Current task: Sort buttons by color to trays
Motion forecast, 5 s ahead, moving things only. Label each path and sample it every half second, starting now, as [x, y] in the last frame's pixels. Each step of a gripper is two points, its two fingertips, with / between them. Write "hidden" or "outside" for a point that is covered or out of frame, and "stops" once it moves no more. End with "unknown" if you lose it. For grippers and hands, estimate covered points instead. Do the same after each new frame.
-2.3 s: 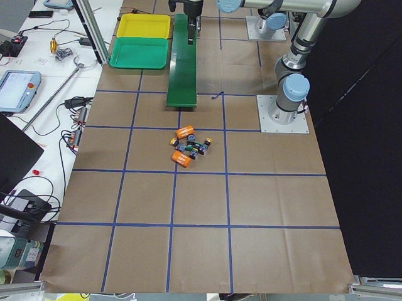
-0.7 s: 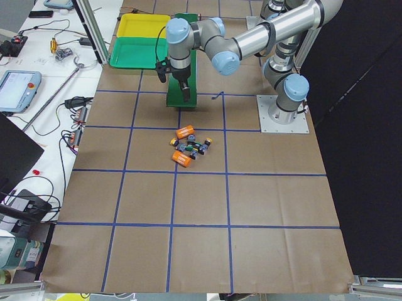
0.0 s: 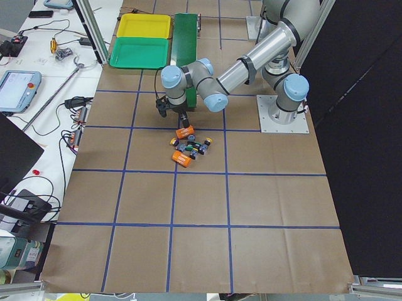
orange cylinder: [185, 132] [184, 131] [184, 131] [183, 130] [180, 126] [177, 116] [175, 101] [173, 87] [175, 86] [178, 83] [181, 76]
robot's left gripper: [186, 127]/[181, 113] [189, 134]/[184, 122] [189, 135]/[186, 128] [188, 134]/[186, 127] [187, 133]/[184, 125] [179, 120]/[179, 112] [172, 102]/[177, 96] [169, 90]/[178, 88] [171, 88]/[180, 88] [173, 87]/[183, 87] [167, 85]/[183, 84]
robot's right gripper: outside outside outside outside [200, 7]/[184, 7] [199, 12]/[184, 12] [193, 12]/[177, 11] stops

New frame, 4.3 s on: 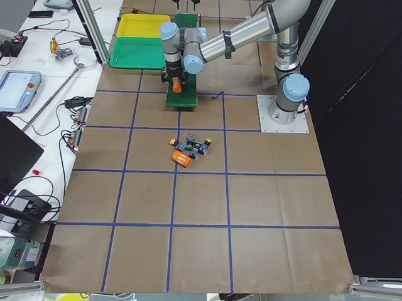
orange cylinder: [177, 85] [180, 78] [183, 72] [184, 66] [184, 60] [185, 54] [185, 48] [185, 43] [186, 37] hidden [187, 24]
orange cylinder: [182, 159] [182, 159] [182, 159] [182, 159] [182, 159] [182, 160] [180, 149] [174, 126] [169, 102] [173, 83] [180, 77]
robot's left gripper: [173, 88]/[182, 88] [168, 85]/[184, 85] [165, 100]/[181, 96] [167, 131]/[181, 121] [167, 157]/[178, 143] [173, 166]/[182, 151] [178, 164]/[184, 155] [171, 152]/[176, 144] [162, 111]/[169, 106] [169, 82]/[177, 79] [178, 78]/[186, 76]

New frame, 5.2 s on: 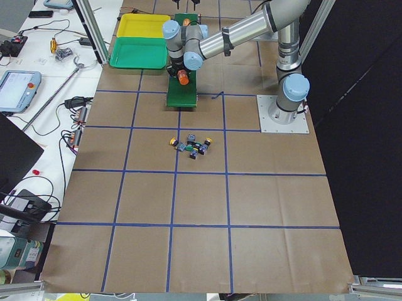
orange cylinder: [187, 24] [187, 21] [187, 17] [187, 13] [189, 10] [191, 8] [193, 9] [194, 10] stops
orange cylinder: [183, 77] [183, 71] [184, 65] [185, 58] [185, 52] [185, 47] [185, 42] [185, 37] [186, 31] [186, 26] [186, 22]
yellow push button: [178, 145] [178, 145] [178, 145] [178, 145] [178, 145] [178, 145] [177, 144] [177, 132] [177, 102] [178, 81] [180, 78]
robot's left gripper: [179, 80]/[188, 77] [173, 84]/[188, 79] [170, 101]/[186, 94] [172, 132]/[186, 121] [169, 146]/[180, 134] [172, 151]/[181, 139] [176, 149]/[180, 143] [171, 139]/[176, 134] [168, 100]/[174, 98] [177, 83]/[184, 81] [178, 83]/[184, 82]

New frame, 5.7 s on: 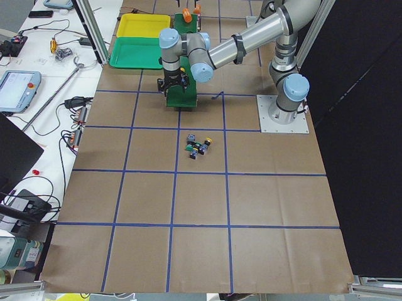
orange cylinder: [187, 16] hidden hidden hidden hidden hidden hidden [180, 9] stops
yellow push button: [182, 74] [182, 69] [182, 63] [182, 58] [183, 52] [183, 46] [181, 35] [177, 21] [166, 19] [156, 23] [148, 26]
green push button: [190, 142] [190, 142] [190, 142] [190, 142] [189, 139] [179, 124] [179, 101] [180, 87] [180, 82] [181, 75] [181, 69]
robot's left gripper: [166, 96]/[183, 92] [171, 114]/[189, 111] [182, 133]/[199, 129] [183, 141]/[199, 137] [185, 141]/[194, 140] [176, 126]/[183, 125] [175, 95]/[182, 94] [176, 87]/[184, 86] [170, 94]/[184, 91] [175, 118]/[190, 113] [182, 136]/[197, 135]
robot's right gripper: [194, 10]/[180, 9] [197, 11]/[182, 11] [193, 27]/[178, 26] [187, 47]/[172, 46] [188, 51]/[173, 51] [190, 46]/[176, 47] [186, 41]/[180, 41] [180, 26]/[175, 26] [167, 16]/[162, 15] [152, 22]/[147, 21] [156, 19]/[144, 16]

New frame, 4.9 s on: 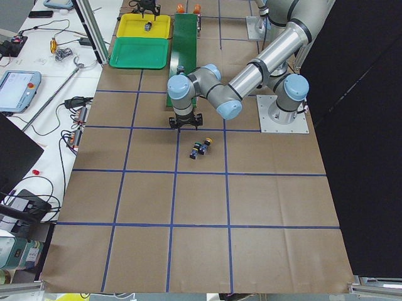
green push button: [181, 71] [181, 66] [182, 61] [182, 55] [182, 49] [183, 44] [181, 37] [180, 30] [168, 27] [157, 36] [154, 49]
green push button: [195, 151] [195, 151] [195, 151] [195, 151] [190, 142] [184, 132] [182, 115] [180, 96] hidden hidden [181, 68]
robot's left gripper: [180, 131]/[196, 129] [186, 143]/[200, 146] [187, 149]/[200, 153] [187, 154]/[198, 158] [188, 156]/[194, 157] [182, 143]/[189, 143] [176, 113]/[183, 112] [177, 96]/[183, 95] [172, 95]/[187, 92] [177, 113]/[194, 112] [191, 135]/[208, 137]
robot's right gripper: [155, 22]/[144, 20] [164, 11]/[150, 9] [178, 15]/[164, 14] [191, 31]/[176, 33] [188, 42]/[174, 42] [188, 46]/[174, 45] [185, 40]/[177, 40] [182, 33]/[176, 33] [171, 27]/[165, 25] [158, 39]/[152, 37] [158, 47]/[148, 43]

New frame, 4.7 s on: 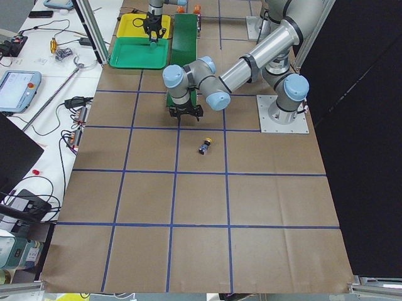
green push button: [153, 41] [154, 54] stops
green push button: hidden [181, 68] [181, 64] [182, 59] [182, 55] hidden hidden hidden hidden hidden [141, 36]
yellow push button: [205, 146] [205, 146] [203, 145] [201, 144] [197, 138] [188, 111] [180, 86] [182, 81] [183, 76] [184, 70] [184, 66]
robot's left gripper: [181, 121]/[198, 120] [195, 140]/[212, 142] [197, 146]/[213, 149] [200, 151]/[207, 152] [195, 143]/[201, 143] [180, 111]/[186, 110] [179, 92]/[185, 91] [178, 88]/[185, 85] [171, 79]/[186, 72] [183, 67]/[192, 54] [188, 53]/[189, 39]
robot's right gripper: [157, 44]/[151, 42] [159, 42]/[146, 38] [172, 25]/[158, 23] [186, 23]/[171, 24] [192, 36]/[177, 37] [192, 46]/[178, 45] [190, 44]/[177, 43] [185, 39]/[179, 39] [178, 33]/[173, 32] [156, 32]/[151, 31] [144, 45]/[137, 43]

